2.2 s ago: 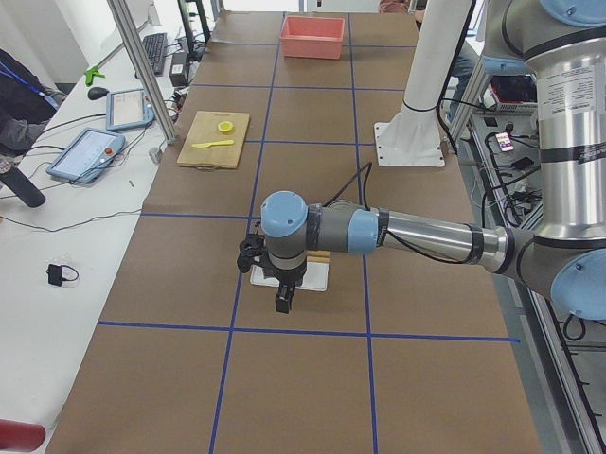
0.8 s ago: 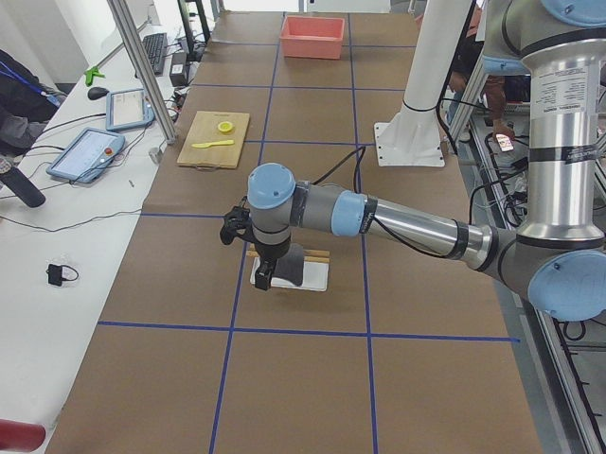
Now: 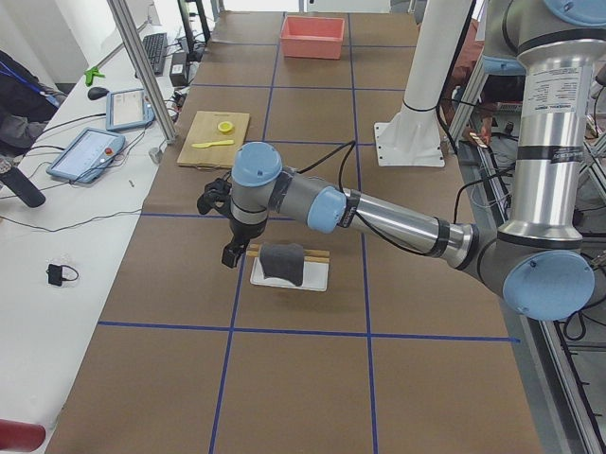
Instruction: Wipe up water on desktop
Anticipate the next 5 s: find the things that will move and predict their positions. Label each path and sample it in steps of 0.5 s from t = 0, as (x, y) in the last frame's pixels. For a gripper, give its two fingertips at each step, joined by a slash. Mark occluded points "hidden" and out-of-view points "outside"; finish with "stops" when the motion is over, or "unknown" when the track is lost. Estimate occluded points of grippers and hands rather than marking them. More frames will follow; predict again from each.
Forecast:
dark grey cloth: (282, 264) (282, 264) (282, 264) (282, 264) (282, 264) (282, 264) (281, 264) (274, 254) (259, 220) (242, 181) (252, 154)
left gripper: (228, 267)/(232, 263) (237, 271)/(241, 267) (249, 271)/(252, 266) (263, 269)/(265, 262) (268, 267)/(270, 260) (269, 265)/(271, 259) (271, 262)/(272, 258) (265, 250)/(266, 246) (254, 216)/(255, 212) (242, 178)/(243, 174) (253, 150)/(254, 147)

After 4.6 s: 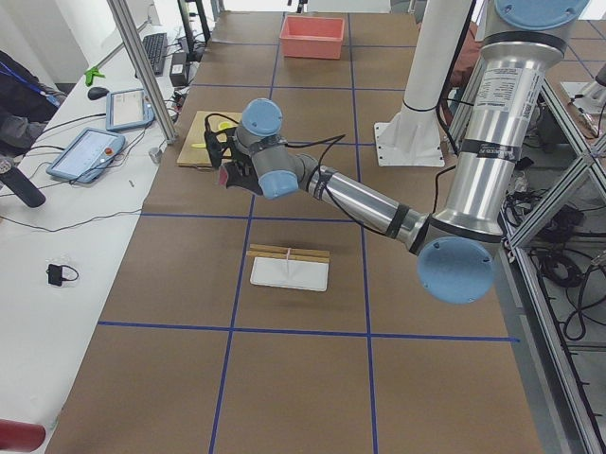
dark grey cloth: (241, 177) (253, 151) (266, 125) (276, 108) (283, 98) (291, 89) (295, 84) (296, 84) (297, 84) (297, 84) hidden
left gripper: (241, 174)/(241, 170) (254, 148)/(255, 144) (268, 121)/(269, 118) (279, 104)/(280, 101) (287, 95)/(288, 92) (295, 85)/(296, 82) (300, 81)/(301, 78) (300, 81)/(302, 78) (301, 82)/(302, 78) (294, 92)/(297, 87) (280, 113)/(282, 109)
right gripper: outside outside (292, 52)/(295, 54) (293, 55)/(297, 56) (296, 60)/(300, 61) (299, 65)/(303, 66) (300, 67)/(304, 68) (300, 68)/(303, 69) (300, 69)/(302, 70) (299, 66)/(301, 67) (297, 60)/(299, 61)

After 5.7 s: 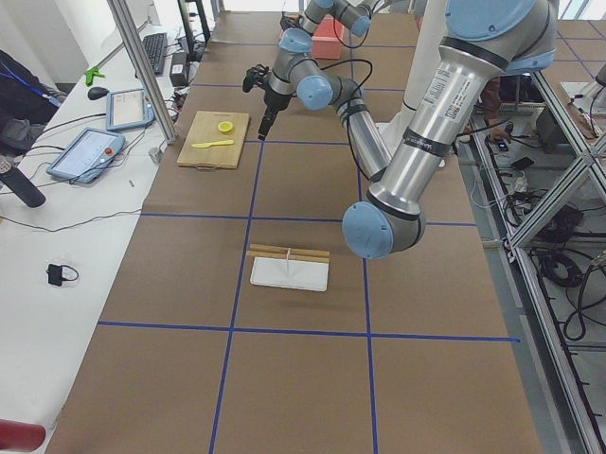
dark grey cloth: hidden hidden (294, 74) (296, 78) (298, 89) (305, 106) (306, 105) (304, 99) (302, 97) (300, 109) (298, 122)
left gripper: (260, 140)/(263, 137) (234, 215)/(241, 214) (207, 290)/(218, 290) (217, 342)/(226, 341) (255, 368)/(258, 363) (264, 367)/(266, 362) stops
right gripper: (294, 51)/(295, 52) (295, 53)/(297, 54) (296, 55)/(298, 56) (299, 62)/(301, 63) (304, 75)/(307, 76) (310, 96)/(313, 97) (311, 94)/(314, 95) (310, 84)/(312, 85) (309, 82)/(311, 83) (308, 98)/(311, 99) (307, 113)/(310, 114)

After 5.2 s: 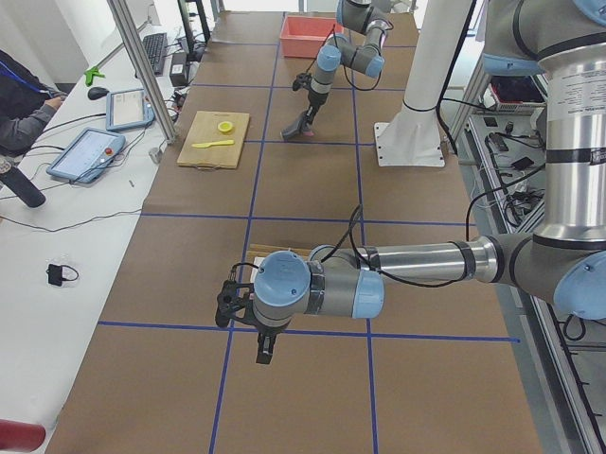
dark grey cloth: (297, 128) (307, 115) (316, 103) (318, 96) (312, 92) (307, 88) (306, 60) (306, 32) (308, 15) (314, 24) (320, 33)
right gripper: (307, 121)/(310, 122) (316, 106)/(318, 107) (324, 91)/(327, 92) (325, 80)/(328, 81) (319, 75)/(322, 76) (312, 70)/(315, 71) outside outside outside outside outside

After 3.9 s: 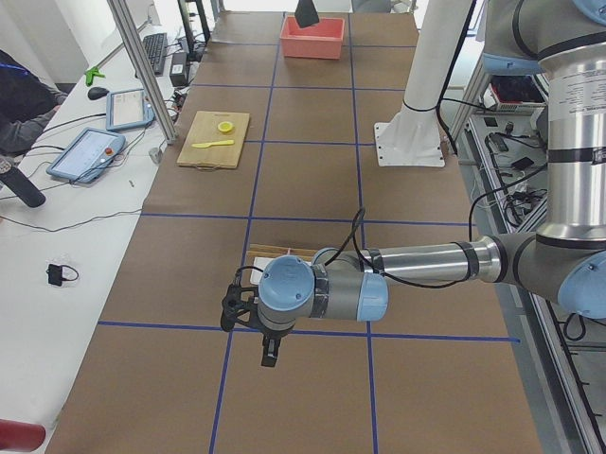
dark grey cloth: (306, 12) (312, 21) (318, 30) (323, 37) stops
left gripper: (268, 366)/(270, 361) (269, 367)/(271, 362) (271, 367)/(273, 363) (272, 368)/(274, 363) (272, 368)/(274, 363) (273, 365)/(275, 360) (275, 361)/(277, 356) (276, 357)/(278, 353) (278, 356)/(279, 352) (282, 359)/(283, 355) (285, 362)/(287, 357)

